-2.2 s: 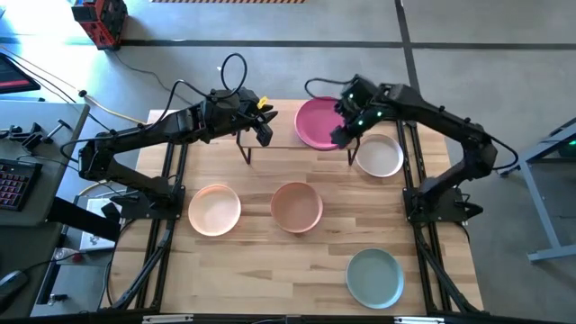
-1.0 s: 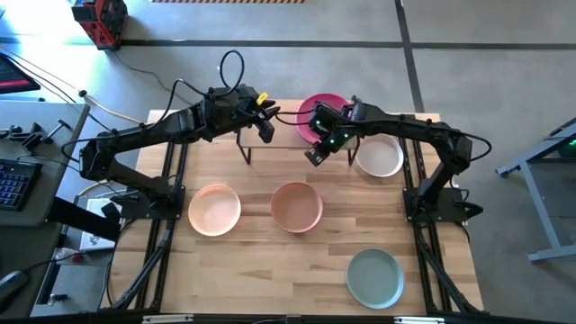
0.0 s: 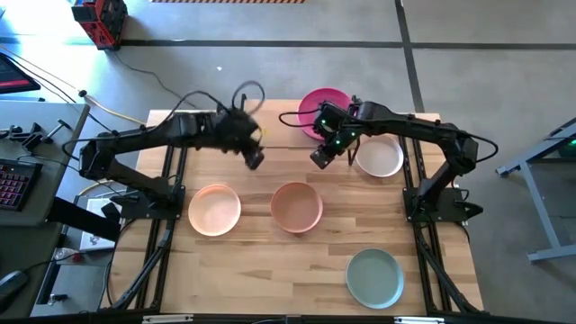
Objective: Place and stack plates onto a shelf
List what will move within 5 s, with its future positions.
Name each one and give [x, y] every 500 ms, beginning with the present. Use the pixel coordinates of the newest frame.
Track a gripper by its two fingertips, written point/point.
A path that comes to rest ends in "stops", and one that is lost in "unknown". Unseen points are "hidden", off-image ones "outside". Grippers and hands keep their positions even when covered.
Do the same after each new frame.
peach plate: [214, 210] [214, 210] [214, 210] [214, 210] [214, 210] [214, 210] [214, 210] [216, 212] [224, 214] [236, 201] [250, 167]
robot's left gripper: [260, 143]/[263, 147] [244, 181]/[247, 185] [232, 201]/[236, 204] [233, 214]/[237, 216] [234, 220]/[238, 222] [235, 222]/[239, 224] [235, 223]/[238, 225] [237, 228]/[237, 228] [236, 234]/[236, 234] [241, 228]/[241, 228] [250, 201]/[250, 201]
robot's right gripper: [318, 159]/[321, 156] [317, 165]/[320, 163] [315, 178]/[318, 176] [315, 192]/[318, 189] [315, 194]/[318, 190] [315, 194]/[318, 190] [315, 194]/[318, 190] [315, 193]/[318, 190] [315, 193]/[318, 190] [309, 188]/[312, 185] [305, 153]/[309, 150]

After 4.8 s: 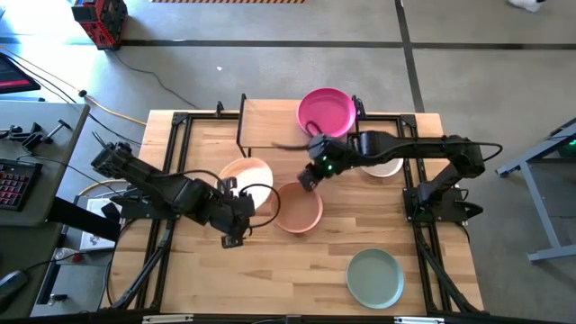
peach plate: [246, 184] [257, 142] [264, 104] [269, 107] [271, 112] stops
robot's left gripper: [246, 214]/[246, 214] [255, 172]/[255, 172] [264, 134]/[264, 134] [269, 135]/[269, 135] [270, 137]/[270, 137] [269, 138]/[269, 138] [269, 137]/[269, 138] [269, 135]/[269, 140] [268, 127]/[270, 132] stops
robot's right gripper: [303, 174]/[306, 171] [307, 132]/[311, 129] [314, 120]/[318, 117] [319, 121]/[322, 118] [320, 125]/[323, 122] [320, 126]/[324, 123] [320, 126]/[324, 123] [322, 129]/[325, 127] [347, 153]/[350, 150] [363, 178]/[366, 175] [368, 185]/[372, 180]

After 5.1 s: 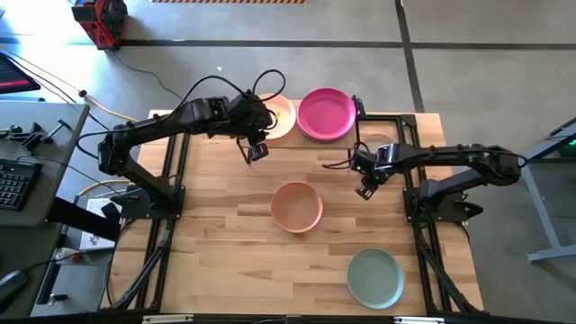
robot's right gripper: [367, 184]/[372, 178] [367, 183]/[371, 177] [371, 184]/[376, 178] [372, 183]/[374, 181] [370, 188]/[372, 185] [365, 180]/[370, 173] [367, 175]/[373, 169] [369, 178]/[374, 172] [373, 180]/[374, 180] [373, 178]/[373, 178] [379, 164]/[379, 164]

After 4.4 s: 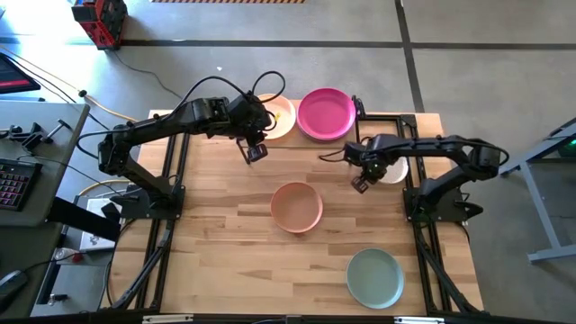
off-white plate: [384, 161] [387, 150] [390, 139] [392, 129] [376, 98] [342, 89] [314, 112] [299, 148] [292, 169] [292, 175] [292, 178]
robot's left gripper: [264, 129]/[266, 134] [264, 129]/[266, 134] [264, 129]/[266, 134] [259, 122]/[263, 125] [256, 106]/[260, 108] [255, 99]/[259, 100] [249, 110]/[253, 111] [248, 127]/[252, 128] [256, 151]/[260, 153] [262, 163]/[266, 165] [264, 164]/[268, 166]
robot's right gripper: [372, 180]/[372, 180] [377, 165]/[377, 165] [378, 156]/[378, 156] [373, 137]/[373, 137] [367, 117]/[367, 117] [337, 112]/[337, 112] [314, 136]/[314, 136] [307, 171]/[307, 171] [304, 198]/[304, 198] [302, 201]/[302, 201] [303, 203]/[303, 203]

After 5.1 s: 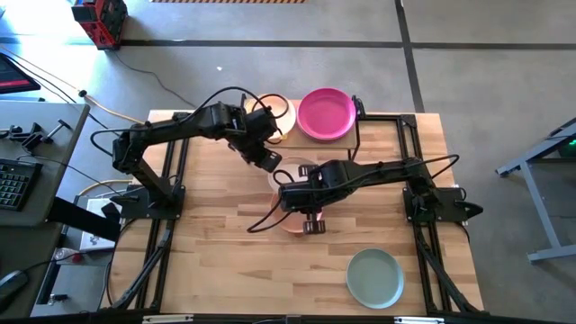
off-white plate: [292, 178] [292, 177] [293, 175] [295, 172] [297, 168] [294, 170] [287, 172] [279, 143] [271, 108] stops
robot's left gripper: [264, 163]/[268, 165] [267, 164]/[271, 167] [267, 163]/[270, 166] [268, 166]/[270, 167] [269, 164]/[269, 164] [269, 163]/[269, 163] [266, 156]/[266, 156] [257, 132]/[257, 132] [243, 97]/[243, 97] [241, 94]/[241, 94] [245, 100]/[245, 100]
robot's right gripper: [303, 204]/[303, 204] [301, 201]/[301, 201] [299, 196]/[299, 196] [299, 196]/[299, 196] [297, 197]/[297, 197] [297, 199]/[297, 194] [301, 193]/[302, 183] [310, 155]/[313, 145] [318, 124]/[322, 115] [326, 108]/[331, 100] [325, 110]/[329, 102]

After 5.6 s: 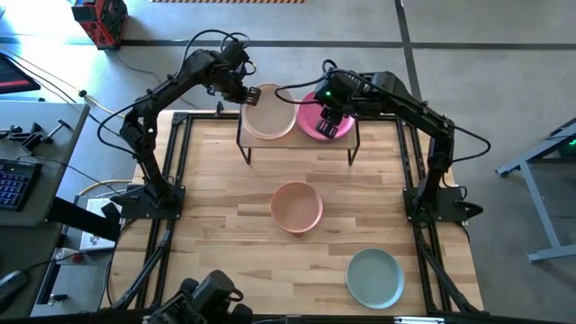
robot's left gripper: [244, 102]/[244, 102] [244, 103]/[246, 103] [249, 106]/[250, 106] [273, 124]/[274, 125] [278, 129]/[279, 131] [277, 131]/[278, 133] [276, 128]/[277, 129] [266, 130]/[267, 131] [250, 144]/[251, 146] [245, 159]/[246, 162] [245, 172]/[246, 175]
robot's right gripper: [325, 110]/[329, 102] [326, 111]/[330, 103] [322, 120]/[326, 112] [319, 128]/[323, 121] [319, 128]/[323, 121] [319, 129]/[323, 121] [319, 129]/[323, 122] [320, 160]/[324, 154] [317, 189]/[323, 183] [318, 203]/[323, 198] [318, 206]/[324, 202]

